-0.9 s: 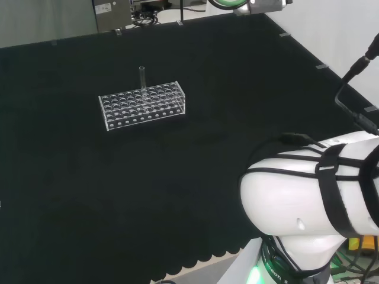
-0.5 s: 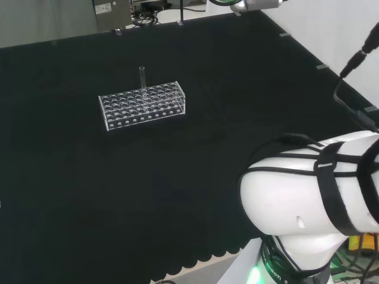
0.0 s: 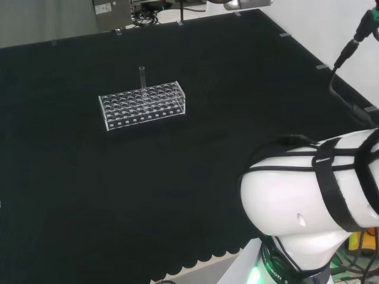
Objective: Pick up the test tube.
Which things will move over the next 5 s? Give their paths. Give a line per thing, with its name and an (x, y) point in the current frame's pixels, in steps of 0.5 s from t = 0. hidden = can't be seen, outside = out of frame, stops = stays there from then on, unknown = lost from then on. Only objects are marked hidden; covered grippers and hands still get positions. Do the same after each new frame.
robot's hand: outside outside outside (158, 21) (152, 40) (149, 59) (147, 70) (146, 74) (139, 75) (137, 76) (138, 78)

